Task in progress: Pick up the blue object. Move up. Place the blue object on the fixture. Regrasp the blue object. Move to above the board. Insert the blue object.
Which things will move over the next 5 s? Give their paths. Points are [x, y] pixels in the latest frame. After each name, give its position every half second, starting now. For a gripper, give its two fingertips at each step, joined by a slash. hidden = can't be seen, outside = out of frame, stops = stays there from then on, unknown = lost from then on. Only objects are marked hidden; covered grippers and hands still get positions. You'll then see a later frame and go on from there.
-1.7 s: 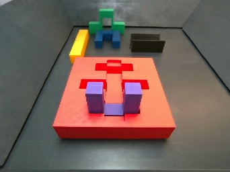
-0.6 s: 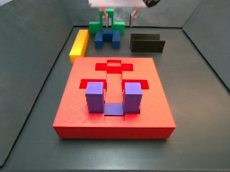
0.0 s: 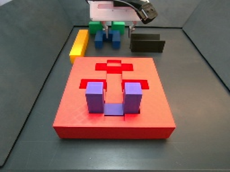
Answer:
blue U-shaped block: [107, 39] [107, 39] [108, 39] [108, 38] [107, 38] [107, 36] [107, 29] [105, 30] [101, 35] [98, 37] [100, 31]
gripper: [129, 36]/[108, 37] [128, 39]/[108, 39] [127, 42]/[107, 42] [121, 43]/[112, 43] [120, 42]/[111, 42] [121, 41]/[112, 41] [122, 37]/[113, 37] [119, 33]/[109, 33] [113, 40]/[104, 40] [111, 42]/[102, 41] [114, 35]/[104, 35]

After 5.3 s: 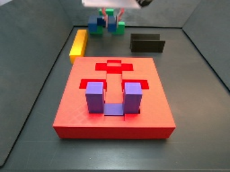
blue U-shaped block: [102, 23] [109, 8] [117, 4] [123, 11] [129, 18] [137, 27] [144, 30] [148, 29] [151, 33] [152, 37] [152, 37]
gripper: [117, 26]/[107, 26] [125, 8]/[114, 8] [134, 3]/[123, 3] [140, 9]/[129, 8] [145, 17]/[134, 16] [152, 24]/[141, 24] [161, 23]/[150, 24] [165, 23]/[155, 24] [168, 28]/[158, 29] [179, 28]/[155, 30] [190, 20]/[163, 23]

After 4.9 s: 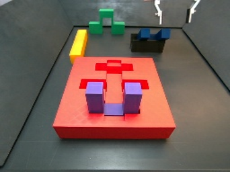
blue U-shaped block: [152, 37] [152, 37] [152, 37] [152, 37] [152, 37] [152, 37] [152, 37] [152, 37] [152, 37] [154, 37] [157, 37]
gripper: [188, 21]/[161, 24] [199, 13]/[172, 19] [213, 6]/[183, 15] [217, 5]/[186, 12] [209, 4]/[180, 10] [201, 7]/[173, 10] [189, 16]/[162, 16] [182, 23]/[158, 20] [179, 34]/[156, 31] [179, 37]/[157, 35] [173, 37]/[163, 35]

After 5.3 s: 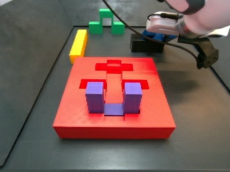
blue U-shaped block: [158, 36] [158, 37] [161, 29] [168, 1] hidden hidden hidden hidden [122, 9] [129, 33] [127, 48]
gripper: [174, 36]/[164, 35] [174, 37]/[164, 35] [178, 32]/[168, 31] outside outside outside outside outside outside [158, 24]/[142, 24] [147, 40]/[132, 40]

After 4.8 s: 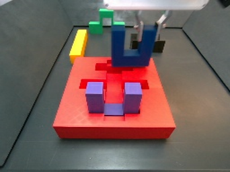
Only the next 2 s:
blue U-shaped block: [133, 47] [119, 50] [118, 51] [116, 50] [113, 50]
gripper: [154, 38]/[139, 39] [141, 41]/[126, 42] [140, 43]/[125, 43] [138, 42]/[123, 42] [137, 43]/[122, 43]

